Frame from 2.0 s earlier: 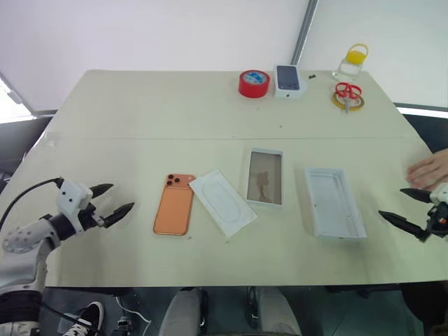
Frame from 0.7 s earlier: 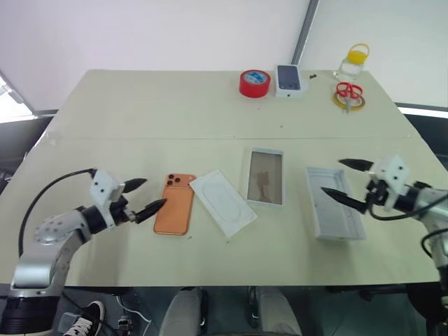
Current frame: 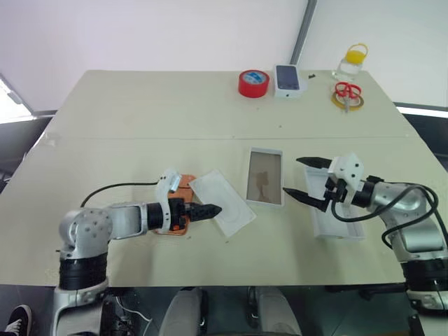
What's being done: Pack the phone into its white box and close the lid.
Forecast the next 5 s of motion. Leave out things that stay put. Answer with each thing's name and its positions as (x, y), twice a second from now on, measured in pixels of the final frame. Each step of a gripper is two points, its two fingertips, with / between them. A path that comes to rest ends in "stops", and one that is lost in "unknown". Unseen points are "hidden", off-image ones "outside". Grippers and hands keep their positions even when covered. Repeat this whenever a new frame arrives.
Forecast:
white insert tray: (223, 202) (228, 201) (230, 200) (218, 176) (219, 162) (227, 162) (237, 170) (246, 177) (246, 181) stops
white box base with brown interior: (265, 178) (267, 178) (267, 178) (267, 178) (265, 179) (248, 184) stops
left gripper: (218, 209)/(223, 209) (230, 201)/(234, 199) (215, 203)/(218, 202) (204, 179)/(207, 178) (206, 166)/(209, 164) (212, 166)/(215, 164) (221, 172)/(225, 171) (232, 176)/(236, 175) (229, 168)/(235, 167) (190, 155)/(201, 159) (166, 170)/(177, 174)
right gripper: (295, 160)/(282, 188) (295, 158)/(281, 187) (295, 158)/(281, 186) (262, 188)/(257, 218) (258, 202)/(255, 207) (241, 199)/(239, 220) (282, 178)/(276, 200) (289, 177)/(281, 198) (279, 171)/(272, 188) (247, 173)/(246, 176) (238, 179)/(237, 181)

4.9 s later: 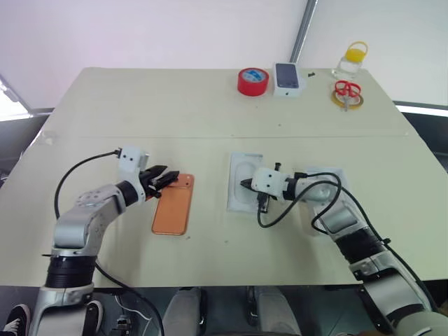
orange phone: (173, 204) (168, 206) (168, 206) (173, 205) (178, 202) (179, 198) (180, 195) (180, 195) (178, 191) (178, 187) (182, 177)
left gripper: (168, 167)/(180, 172) (159, 182)/(165, 182) (157, 196)/(161, 194) (163, 201)/(167, 198) (169, 198)/(173, 196) (172, 196)/(176, 194) (175, 193)/(180, 191) (176, 192)/(181, 190) (173, 190)/(178, 187) (175, 186)/(179, 183) (178, 176)/(183, 174)
right gripper: (241, 181)/(240, 184) (225, 167)/(225, 170) (207, 185)/(205, 188) (196, 200)/(195, 203) (196, 197)/(195, 201) (196, 195)/(196, 199) (197, 193)/(196, 196) (197, 191)/(196, 194) (229, 193)/(227, 210) (239, 201)/(238, 223) (237, 205)/(236, 212)

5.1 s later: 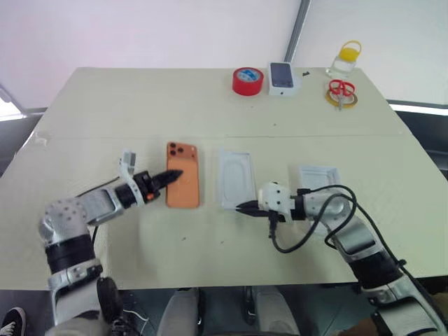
orange phone: (183, 175) (194, 162) (207, 169) (213, 173) (214, 175) (226, 177) (238, 179) (272, 188) (290, 197) stops
white insert tray: (237, 180) (222, 175) (215, 174) hidden hidden hidden hidden hidden hidden hidden hidden
white box base with brown interior: (237, 181) (223, 177) (216, 176) (214, 176) (214, 176) (226, 178) (238, 181) (272, 190) (291, 199) stops
white box lid with orange phone picture: (328, 202) (328, 202) (328, 202) (328, 202) (328, 202) (333, 204) (337, 207) (343, 207) (351, 209) (357, 210) (368, 211)
left gripper: (178, 174)/(183, 171) (189, 161)/(193, 158) (203, 167)/(207, 165) (205, 167)/(209, 165) (199, 163)/(202, 161) (208, 168)/(211, 168) (217, 174)/(220, 176) (250, 183)/(253, 185) (266, 185)/(269, 187) (260, 185)/(262, 187) (224, 165)/(231, 182)
right gripper: (237, 206)/(235, 209) (234, 189)/(232, 200) (242, 176)/(237, 196) (240, 173)/(235, 193) (237, 173)/(232, 192) (246, 174)/(243, 186) (256, 175)/(254, 180) (291, 186)/(290, 188) (309, 196)/(309, 199) (314, 194)/(312, 197) (326, 175)/(318, 186)

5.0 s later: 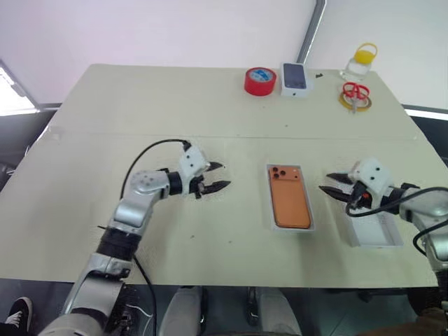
white box lid with orange phone picture: (368, 211) (367, 210) (368, 210) (367, 210) (363, 208) (356, 190) (289, 133) (278, 153) (266, 173) (267, 186) (270, 191)
left gripper: (224, 165)/(231, 182) (203, 163)/(212, 192) (203, 166)/(212, 198) (209, 181)/(217, 215) (207, 182)/(216, 216) (208, 176)/(218, 208) (213, 172)/(215, 174) (227, 173)/(229, 175) (241, 174)/(243, 176) (257, 174)/(260, 176) (263, 172)/(266, 173)
right gripper: (326, 175)/(318, 186) (333, 201)/(329, 203) (336, 213)/(332, 214) (337, 213)/(334, 215) (339, 212)/(337, 214) (335, 194)/(333, 195) (274, 139)/(272, 140) (267, 153)/(265, 155) (260, 168)/(258, 169) (278, 174)/(275, 175) (311, 175)/(309, 175)

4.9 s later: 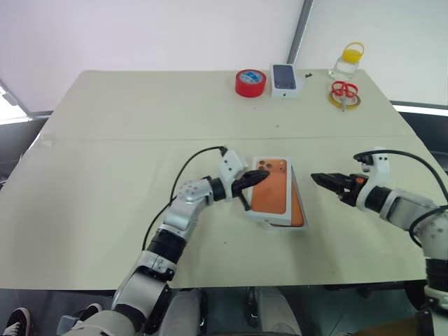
white box lid with orange phone picture: (270, 190) (271, 191) (285, 191) (292, 193) (293, 194) (292, 194) (288, 197) (289, 198) stops
left gripper: (267, 171)/(270, 173) (246, 173)/(249, 175) (257, 181)/(260, 184) (265, 186)/(268, 188) (264, 184)/(267, 186) (265, 186)/(267, 188) (262, 193)/(264, 195) (254, 188)/(256, 190) (266, 163)/(269, 165) (271, 173)/(275, 178) (250, 164)/(262, 182)
right gripper: (313, 174)/(311, 175) (306, 176)/(304, 177) (306, 175)/(304, 176) (306, 179)/(304, 181) (321, 171)/(318, 172) (311, 181)/(309, 183) (310, 193)/(308, 195) (321, 194)/(319, 196) (315, 184)/(312, 186) (295, 205)/(291, 211) (301, 185)/(290, 203)

